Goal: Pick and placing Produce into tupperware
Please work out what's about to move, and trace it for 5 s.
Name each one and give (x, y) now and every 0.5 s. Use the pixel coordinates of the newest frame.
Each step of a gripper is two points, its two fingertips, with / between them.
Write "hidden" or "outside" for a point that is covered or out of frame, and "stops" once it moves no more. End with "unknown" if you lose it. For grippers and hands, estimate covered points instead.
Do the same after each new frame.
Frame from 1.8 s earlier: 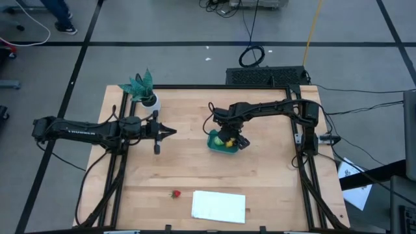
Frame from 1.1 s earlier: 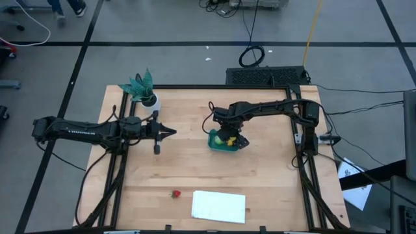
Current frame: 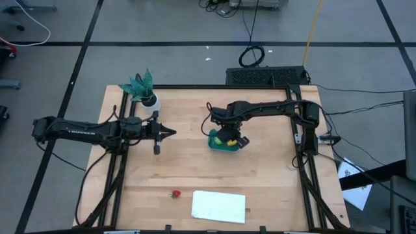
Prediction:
robot's right gripper: (229, 140)/(229, 140) (230, 137)/(230, 137) (226, 131)/(226, 131) (230, 113)/(230, 113) (239, 100)/(239, 100) (257, 92)/(257, 92) (249, 115)/(249, 115) (248, 109)/(248, 109) (246, 124)/(246, 124) (254, 128)/(254, 128) (257, 131)/(257, 131)

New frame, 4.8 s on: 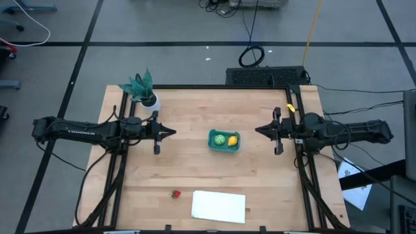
robot's left gripper: (177, 131)/(177, 132) (177, 130)/(177, 132) (177, 130)/(177, 132) (177, 131)/(177, 132) (177, 134)/(177, 135) (177, 140)/(176, 141) (174, 144)/(174, 146) (177, 155)/(176, 157) (174, 155)/(174, 157) (176, 166)/(176, 168) (175, 176)/(175, 176)
robot's right gripper: (256, 129)/(256, 129) (256, 134)/(256, 134) (259, 134)/(259, 134) (258, 137)/(258, 137) stops

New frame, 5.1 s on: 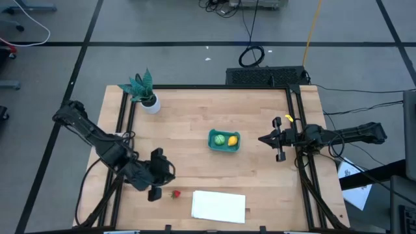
robot's left gripper: (176, 178)/(176, 178) (174, 182)/(174, 182) (171, 185)/(171, 185) (170, 184)/(170, 184) (174, 188)/(174, 188) (176, 184)/(177, 194) (176, 183)/(178, 198) (175, 183)/(178, 197) stops

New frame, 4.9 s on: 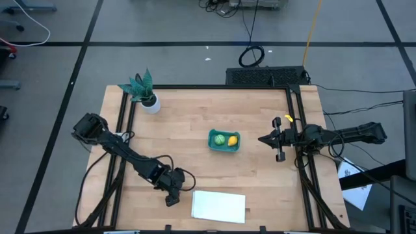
red strawberry: hidden (176, 194) (176, 194) hidden hidden hidden hidden hidden hidden (175, 147) (180, 140)
robot's left gripper: (176, 186)/(179, 198) (175, 186)/(178, 199) (175, 186)/(177, 199) (176, 188)/(177, 196) (176, 190)/(177, 196) (176, 187)/(176, 193) (181, 182)/(181, 188) (182, 177)/(182, 184) (178, 161)/(178, 168) (176, 146)/(176, 152) (179, 138)/(179, 144)

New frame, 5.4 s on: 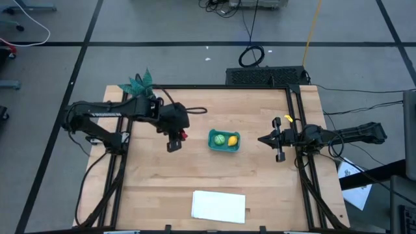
red strawberry: (183, 135) (195, 129) (209, 124) (215, 123) (221, 122) (221, 124) (220, 127) hidden hidden hidden hidden
robot's left gripper: (184, 134)/(185, 139) (196, 127)/(196, 133) (209, 123)/(209, 128) (218, 123)/(218, 128) (224, 120)/(224, 125) (223, 120)/(223, 126) (221, 126)/(221, 131) (220, 133)/(220, 137) (218, 132)/(218, 136) (216, 134)/(216, 139) (215, 135)/(215, 140)

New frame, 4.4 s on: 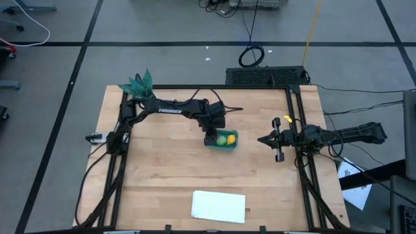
yellow lemon: (231, 139) (229, 138) (230, 138) (228, 136) (226, 135) stops
robot's left gripper: (216, 134)/(216, 138) (215, 134)/(215, 139) (215, 137)/(214, 142) (215, 139)/(215, 144) stops

